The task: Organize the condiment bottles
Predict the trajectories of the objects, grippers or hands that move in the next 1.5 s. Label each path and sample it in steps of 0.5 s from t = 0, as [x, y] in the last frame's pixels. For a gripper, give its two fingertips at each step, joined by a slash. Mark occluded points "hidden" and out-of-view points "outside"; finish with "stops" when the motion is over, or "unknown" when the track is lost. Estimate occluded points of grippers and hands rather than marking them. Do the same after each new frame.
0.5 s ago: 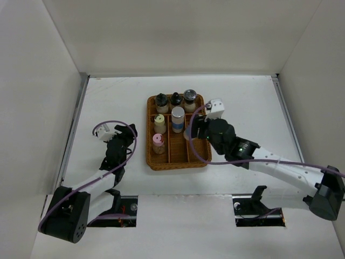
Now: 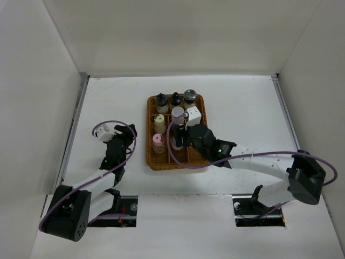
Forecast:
robot's left gripper: [125, 131]/[132, 124] [123, 135]/[133, 125] [121, 133]/[134, 121] [115, 118]/[130, 105]
robot's right gripper: [174, 133]/[185, 128] [170, 139]/[184, 131] [183, 130]/[201, 125] [210, 125]/[227, 128]

